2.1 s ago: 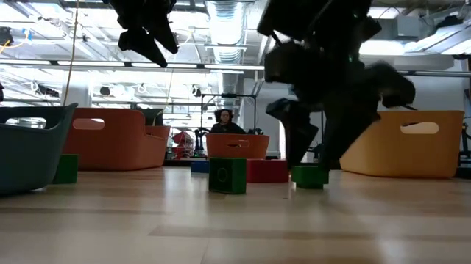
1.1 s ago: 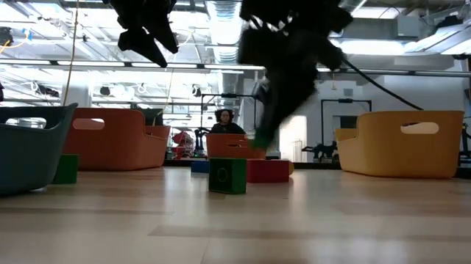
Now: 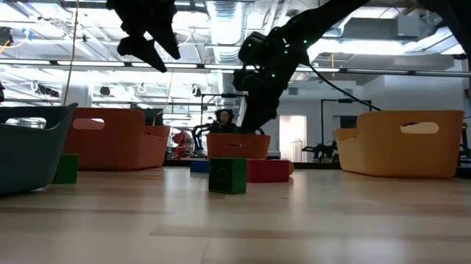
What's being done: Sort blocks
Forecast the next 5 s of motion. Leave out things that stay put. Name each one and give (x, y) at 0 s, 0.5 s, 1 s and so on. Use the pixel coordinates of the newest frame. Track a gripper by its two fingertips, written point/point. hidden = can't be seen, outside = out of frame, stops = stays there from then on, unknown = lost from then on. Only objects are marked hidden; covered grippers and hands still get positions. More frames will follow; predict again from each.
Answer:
yellow block: (286, 167) (286, 167) (286, 167) (288, 167) (295, 166) (300, 162) hidden hidden hidden hidden hidden
robot's left gripper: (166, 71)/(179, 59) (166, 72)/(177, 59) (162, 72)/(172, 58) (162, 72)/(171, 56) stops
robot's right gripper: (240, 131)/(243, 134) (249, 122)/(254, 128) (278, 130)/(291, 138) (271, 160)/(287, 164) (283, 170)/(293, 171) (310, 127)/(313, 128) (366, 125)/(371, 125) (364, 156)/(373, 157) (334, 91)/(346, 99) (278, 113)/(295, 126) (258, 141)/(278, 148)

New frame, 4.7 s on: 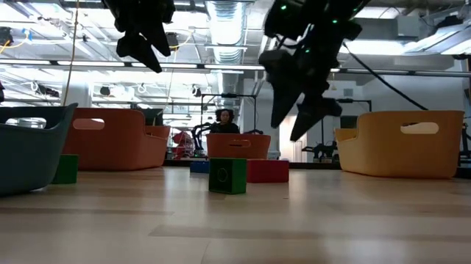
blue block: hidden hidden hidden (281, 171) (265, 111) (246, 51) hidden hidden hidden hidden hidden
robot's left gripper: (161, 72)/(169, 57) (159, 71)/(166, 55) (159, 71)/(164, 55) (160, 71)/(165, 54) (174, 56)/(179, 35) (213, 19)/outside (219, 8)/outside outside outside outside outside
robot's right gripper: (270, 128)/(290, 141) (254, 152)/(275, 156) (257, 164)/(277, 164) (263, 172)/(277, 173) (264, 135)/(271, 139) outside/(233, 3) outside outside outside outside outside

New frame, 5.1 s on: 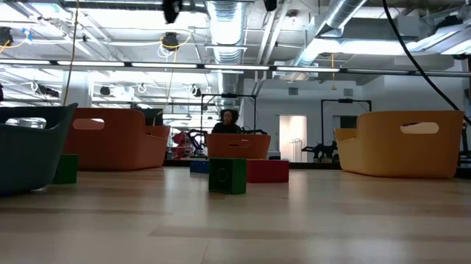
green block: (63, 169) (63, 169) (63, 169) (63, 169) (63, 169) (63, 169) (63, 169) (64, 169) (67, 169) (100, 146) (159, 98)
robot's left gripper: outside outside outside outside (4, 63)/(4, 13) (75, 102)/(77, 81) (96, 123)/(69, 114) (85, 149)/(49, 144) (76, 173)/(40, 170) (80, 167)/(65, 165) (167, 100)/(161, 98)
robot's right gripper: outside (248, 28)/(258, 48) (230, 53)/(241, 73) (228, 52)/(238, 74) (227, 49)/(237, 72) (226, 47)/(236, 71) (225, 42)/(235, 67) (226, 40)/(235, 66) (226, 40)/(235, 66) (227, 42)/(236, 68) (228, 40)/(233, 61)

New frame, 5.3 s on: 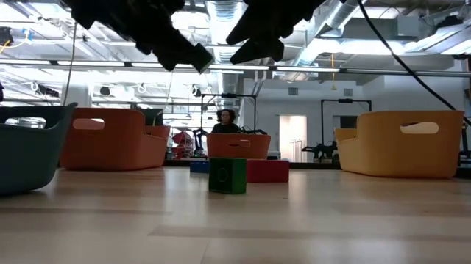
green block: (199, 58) (204, 50) (210, 42) (217, 43) (227, 81) (238, 117) (241, 139) (241, 144) stops
red rectangular block: (267, 171) (267, 171) (267, 171) (267, 171) (267, 171) (267, 171) (267, 171) (267, 171) (267, 171) (269, 160) (253, 122)
robot's left gripper: (201, 62)/(198, 57) (216, 39)/(214, 33) (218, 33)/(217, 26) (214, 46)/(212, 37) (187, 82)/(187, 61) (185, 72)/(189, 48) (182, 77)/(186, 53) (175, 84)/(178, 63) (170, 87)/(174, 66) (159, 78)/(161, 57) (173, 66)/(174, 45)
robot's right gripper: (227, 42)/(232, 61) (215, 24)/(220, 44) (214, 23)/(217, 38) (219, 34)/(220, 40) (226, 54)/(228, 60) (238, 120)/(242, 122) (241, 125)/(252, 131) (256, 89)/(254, 101) (273, 159)/(263, 161) (272, 177)/(269, 177) (221, 75)/(221, 77)

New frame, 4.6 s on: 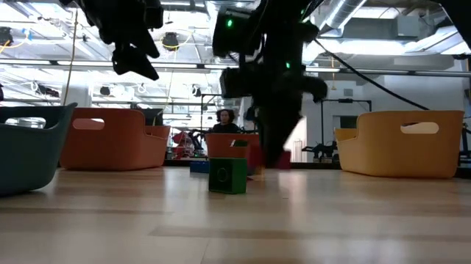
red rectangular block: (269, 158) (248, 113) (227, 69) (207, 38) (187, 57) hidden hidden hidden hidden hidden hidden
green studded block: (227, 176) (227, 176) (227, 176) (227, 176) (227, 176) (227, 176) (227, 176) (227, 176) (223, 175) (217, 173) (210, 172)
robot's left gripper: (158, 78)/(159, 57) (185, 54)/(184, 33) (200, 39)/(198, 21) (211, 33)/(209, 20) (201, 43)/(200, 34) (149, 87)/(155, 83) (113, 123)/(120, 120) (129, 96)/(139, 90) (151, 68)/(159, 59) (146, 61)/(154, 50) (137, 64)/(143, 53)
robot's right gripper: (269, 167)/(268, 167) (213, 56)/(213, 58) (206, 34)/(207, 37) (204, 29)/(204, 32) (214, 29)/(216, 42) (227, 43)/(231, 60) (242, 63)/(242, 79) (259, 92)/(252, 115) (235, 128)/(237, 146) (231, 159)/(236, 168) (225, 171)/(229, 173)

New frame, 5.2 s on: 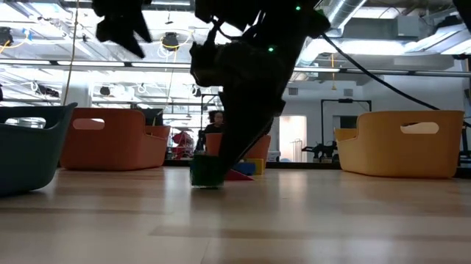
green studded block: (208, 171) (211, 178) (214, 184) (215, 186) (217, 185) (227, 182) (222, 170) (206, 122) (226, 105) (241, 128) (242, 143)
robot's left gripper: (142, 60)/(148, 46) (130, 48)/(129, 27) (132, 53)/(128, 35) (128, 55)/(127, 36) (127, 55)/(125, 36) (124, 57)/(121, 40) (121, 59)/(117, 43) (127, 62)/(124, 48) (131, 62)/(132, 51) (134, 65)/(137, 54) (136, 65)/(138, 55)
robot's right gripper: (221, 169)/(224, 170) (237, 99)/(237, 111) (234, 118)/(224, 139) (228, 154)/(218, 157) (215, 185)/(210, 177) (212, 180)/(208, 177) (209, 175)/(208, 173) (193, 119)/(195, 122) (218, 105)/(221, 106) (231, 115)/(238, 119) (232, 74)/(232, 81)

